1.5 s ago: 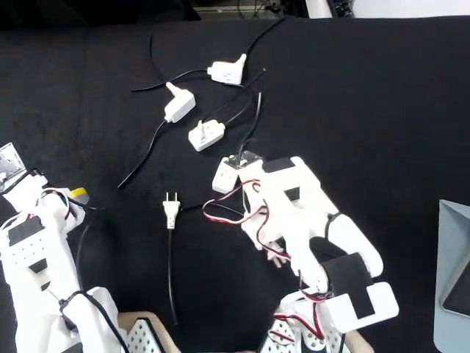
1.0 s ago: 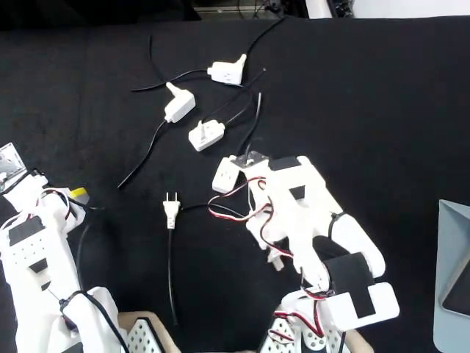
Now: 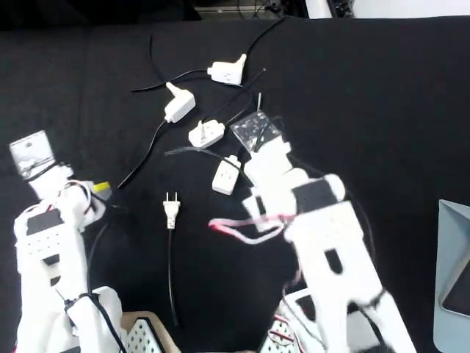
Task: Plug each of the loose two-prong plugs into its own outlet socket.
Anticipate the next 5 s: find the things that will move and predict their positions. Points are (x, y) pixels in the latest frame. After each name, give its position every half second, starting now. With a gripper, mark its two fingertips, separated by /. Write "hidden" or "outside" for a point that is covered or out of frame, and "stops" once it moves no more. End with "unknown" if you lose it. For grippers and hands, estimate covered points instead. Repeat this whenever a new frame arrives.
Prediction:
white angled plug with black cord: hidden hidden hidden (218, 190) (232, 182) (246, 174) (263, 164) (283, 156) (295, 151) stops
white outlet socket with black cord: (226, 176) (226, 176) (226, 176) (226, 176) (226, 176) (226, 176) (226, 176) (226, 176) (226, 176) (223, 179) (219, 182)
left gripper: (109, 185)/(90, 189) (141, 177)/(117, 181) (174, 170)/(144, 174) (199, 165)/(166, 169) (198, 171)/(166, 173) (196, 177)/(165, 178) (206, 179)/(177, 176) (233, 168)/(205, 165) (246, 160)/(222, 159) (234, 163)/(216, 163) (221, 176)/(201, 174)
right gripper: (254, 192)/(263, 182) (238, 194)/(248, 185) (223, 196)/(234, 188) (213, 196)/(225, 189) (227, 189)/(239, 183) (241, 182)/(254, 176) (259, 172)/(272, 167) (277, 162)/(291, 159) (288, 156)/(302, 154) stops

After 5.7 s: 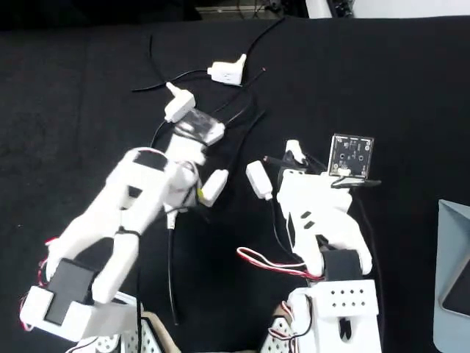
white angled plug with black cord: (295, 151) (295, 150) (295, 149) (295, 149) (295, 149) (295, 149) (285, 155) (266, 165) (232, 176) hidden hidden
white outlet socket with black cord: (214, 188) (219, 190) (224, 192) (229, 195) (220, 195) (215, 201) (212, 204) stops
left gripper: (202, 195)/(180, 190) (216, 193)/(192, 188) (230, 192)/(204, 187) (244, 190)/(217, 185) (236, 194)/(211, 186) (229, 202)/(205, 192) (199, 196)/(177, 190) (163, 191)/(142, 190) (134, 204)/(110, 204) stops
right gripper: (288, 156)/(302, 154) (288, 155)/(302, 154) (288, 154)/(302, 153) (289, 154)/(303, 152) (289, 154)/(303, 152) (289, 154)/(303, 152) (278, 161)/(292, 158) (260, 172)/(272, 167) (225, 185)/(235, 177) (211, 198)/(220, 189) (208, 203)/(217, 194)

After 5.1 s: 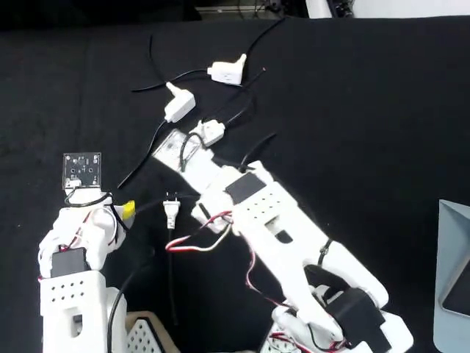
white straight plug with black cord: (171, 211) (171, 211) (171, 211) (171, 211) (171, 211) (171, 211) (171, 211) (175, 212) (195, 218) (215, 223) (231, 228)
white outlet socket with black cord: (210, 206) (210, 206) (210, 206) hidden hidden hidden hidden (206, 158) stops
right gripper: (208, 204)/(217, 195) (207, 206)/(215, 197) (205, 203)/(214, 194) (202, 183)/(211, 174) (198, 164)/(208, 155) (187, 177)/(200, 168) (174, 200)/(190, 189) (170, 213)/(186, 203) (191, 218)/(206, 212) (211, 222)/(226, 221) (228, 228)/(241, 227)

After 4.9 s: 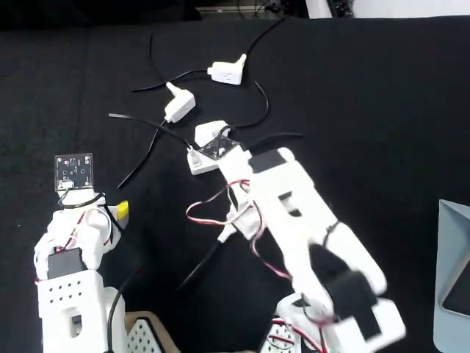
white straight plug with black cord: (231, 228) (231, 228) (232, 229) (235, 230) (238, 231) (242, 231) (245, 232) (246, 234) (246, 237) hidden hidden
right gripper: (228, 226)/(242, 229) (230, 236)/(238, 222) (232, 240)/(238, 220) (234, 239)/(240, 222) (237, 239)/(243, 223) (240, 239)/(246, 224) (243, 240)/(249, 225) (244, 241)/(250, 227) (244, 244)/(250, 230) (240, 244)/(247, 231) (239, 246)/(246, 233)

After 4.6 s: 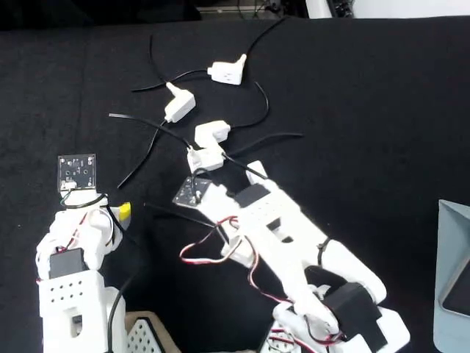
white straight plug with black cord: hidden hidden hidden (246, 238) (246, 239) (226, 217) (203, 206) (205, 213) (216, 219) (256, 191) (297, 160)
left gripper: (129, 204)/(108, 206) (129, 204)/(108, 206) (129, 204)/(108, 206) (129, 204)/(108, 206) (129, 204)/(108, 206) (136, 188)/(112, 193) (166, 175)/(139, 184) (194, 185)/(168, 191) (214, 203)/(190, 203) (228, 204)/(203, 199) (246, 199)/(218, 191)
right gripper: (239, 244)/(247, 231) (238, 247)/(245, 234) (237, 246)/(244, 233) (241, 244)/(247, 233) (244, 245)/(251, 234) (223, 223)/(231, 213) (199, 214)/(210, 205) (200, 220)/(211, 212) (211, 224)/(222, 215) (247, 192)/(259, 186) (286, 157)/(299, 156)

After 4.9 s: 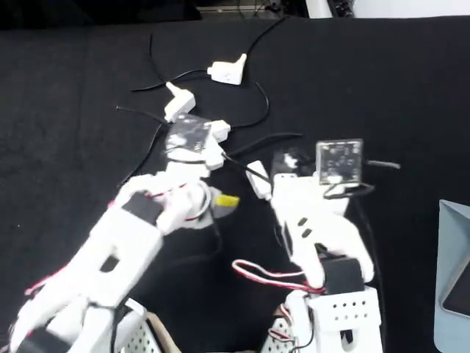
white straight plug with black cord: (292, 161) (314, 157) (319, 156) (319, 156) (317, 156) (313, 156) (308, 157) (295, 160) (280, 166) (265, 171) (248, 177)
white outlet socket with black cord: (258, 179) hidden hidden hidden hidden (175, 197) (175, 197) (175, 197) (177, 201) (181, 207) (184, 213)
left gripper: (239, 201)/(211, 193) (275, 192)/(246, 186) (266, 194)/(244, 186) (221, 200)/(208, 189) (180, 197)/(168, 186) (162, 178)/(147, 174) (172, 198)/(155, 191) (170, 194)/(154, 189) (163, 187)/(146, 186) (159, 190)/(142, 189) (153, 192)/(135, 191)
right gripper: (281, 159)/(295, 157) (304, 150)/(318, 152) (308, 149)/(322, 151) (308, 149)/(322, 151) (307, 149)/(321, 151) (303, 149)/(317, 150) (297, 150)/(311, 151) (284, 155)/(298, 154) (269, 162)/(283, 159) (254, 169)/(268, 165) (237, 177)/(250, 172)

